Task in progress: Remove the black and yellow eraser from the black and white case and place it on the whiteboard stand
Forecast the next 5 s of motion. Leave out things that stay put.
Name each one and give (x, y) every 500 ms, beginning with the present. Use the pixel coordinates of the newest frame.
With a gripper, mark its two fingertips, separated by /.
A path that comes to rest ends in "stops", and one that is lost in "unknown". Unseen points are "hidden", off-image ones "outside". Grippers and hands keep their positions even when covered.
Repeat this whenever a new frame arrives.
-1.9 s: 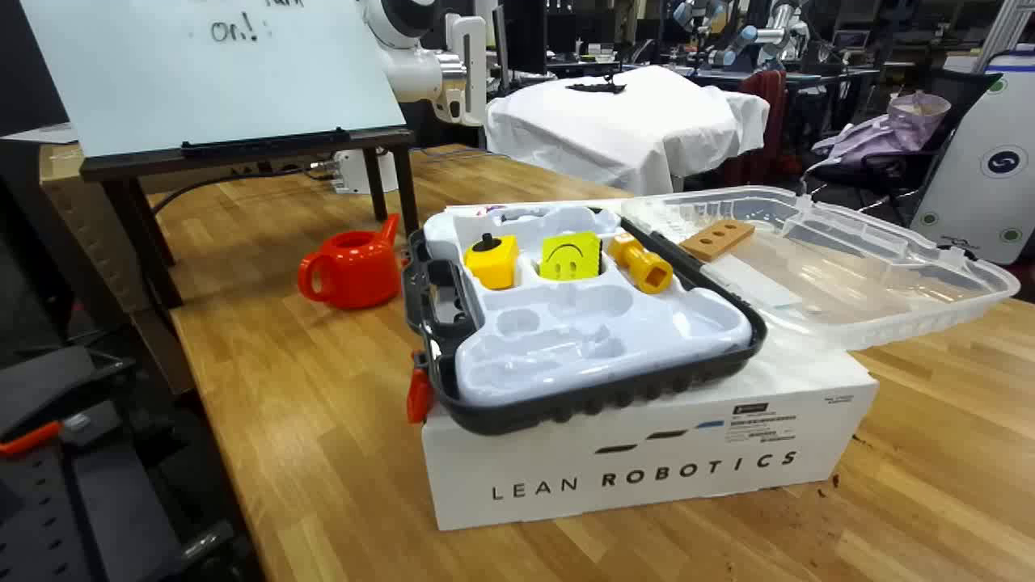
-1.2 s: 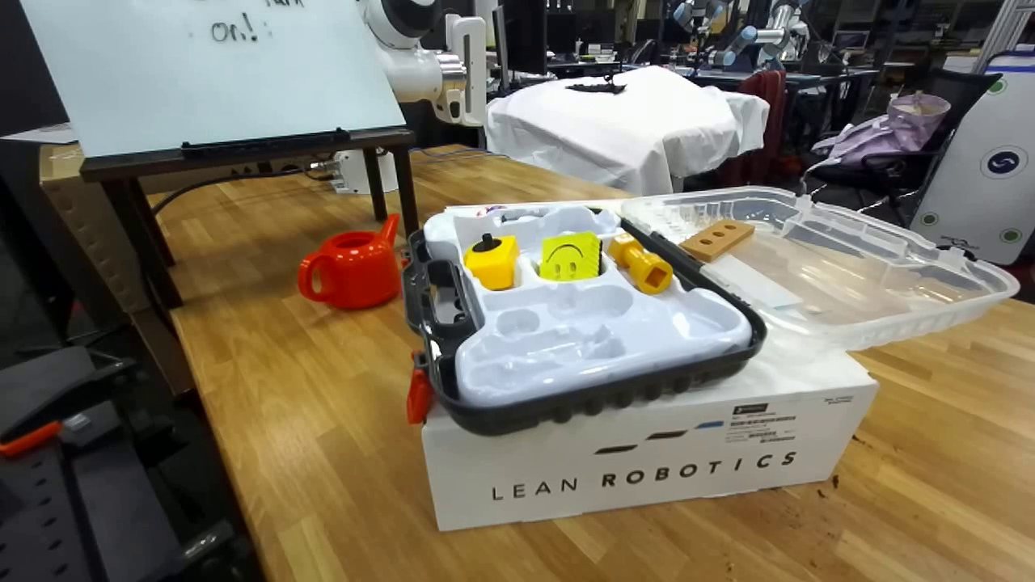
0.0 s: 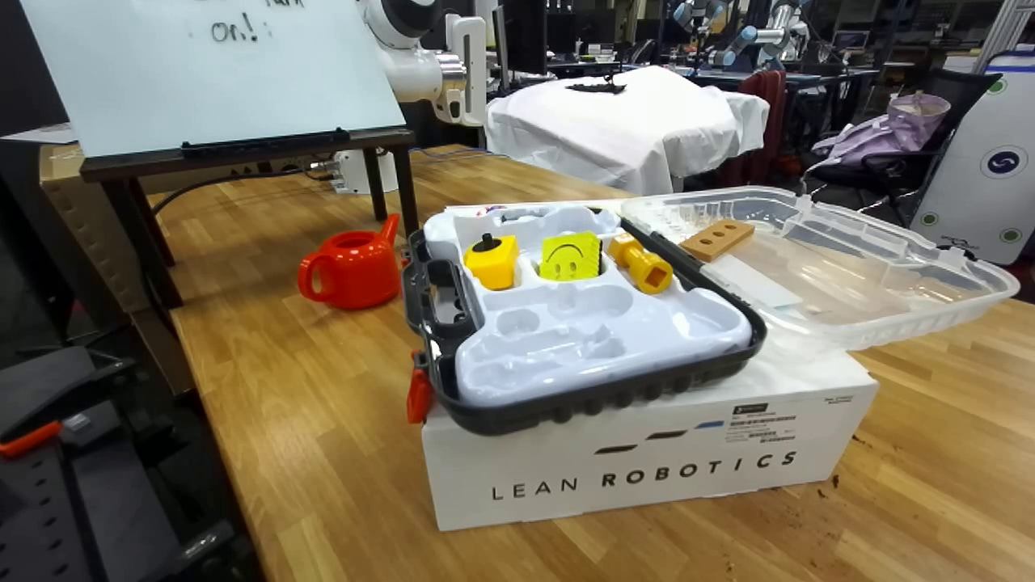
gripper: outside outside outside outside outside outside outside outside outside (468, 25)/(408, 20) (470, 31)/(411, 25)

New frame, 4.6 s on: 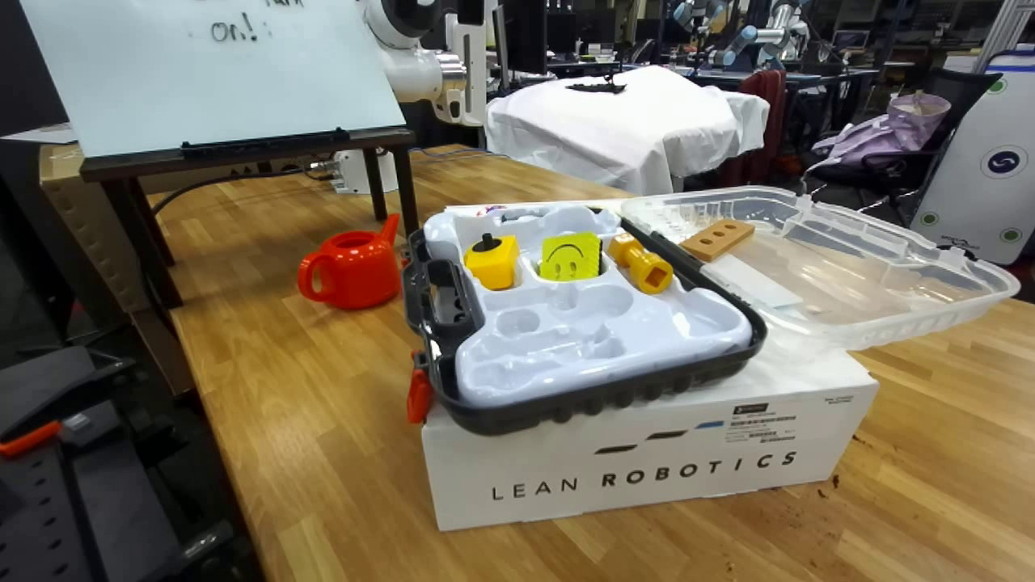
gripper: (468, 24)/(408, 19) (479, 37)/(421, 31) (551, 80)/(505, 66) (558, 85)/(516, 70) (558, 87)/(516, 72) (598, 128)/(565, 110) (609, 141)/(592, 123) (605, 148)/(588, 129) (574, 200)/(571, 174) (570, 204)/(568, 177) (568, 216)/(567, 188)

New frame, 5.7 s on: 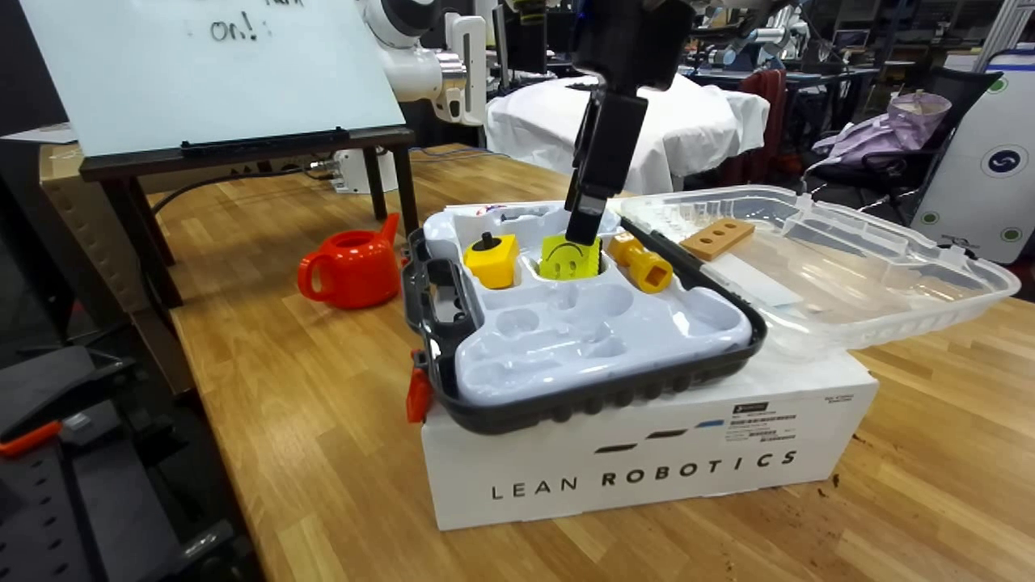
black and yellow eraser: (569, 259) (569, 259) (569, 259) (567, 260) (564, 262) (560, 250) (552, 209) (544, 168) (488, 145) (453, 137) (435, 132)
gripper: (576, 243)/(572, 215) (571, 246)/(569, 219) (570, 258)/(570, 229) (572, 278)/(572, 247) (576, 277)/(576, 260) (574, 273)/(574, 265) (582, 224)/(581, 217) (558, 171)/(553, 167) (497, 146)/(491, 143) (463, 139)/(455, 137) (431, 126)/(422, 124)

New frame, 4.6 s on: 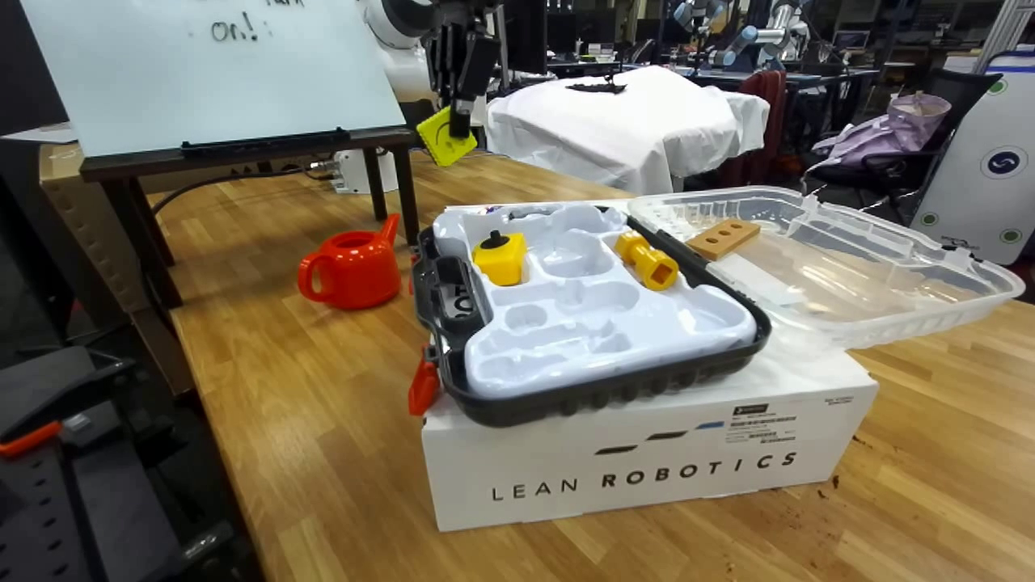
black and yellow eraser: (446, 136) (432, 131) (418, 127) (367, 110) (319, 97) (289, 98) (263, 100) (249, 100) (258, 105) (277, 112) (291, 117)
gripper: (457, 137)/(450, 135) (429, 123)/(419, 122) (428, 126)/(419, 125) (378, 115)/(370, 113) (333, 93)/(324, 93) (302, 101)/(293, 101) (278, 101)/(268, 101) (258, 101)/(247, 99) (273, 106)/(264, 103) (296, 115)/(286, 113) (308, 115)/(285, 109)

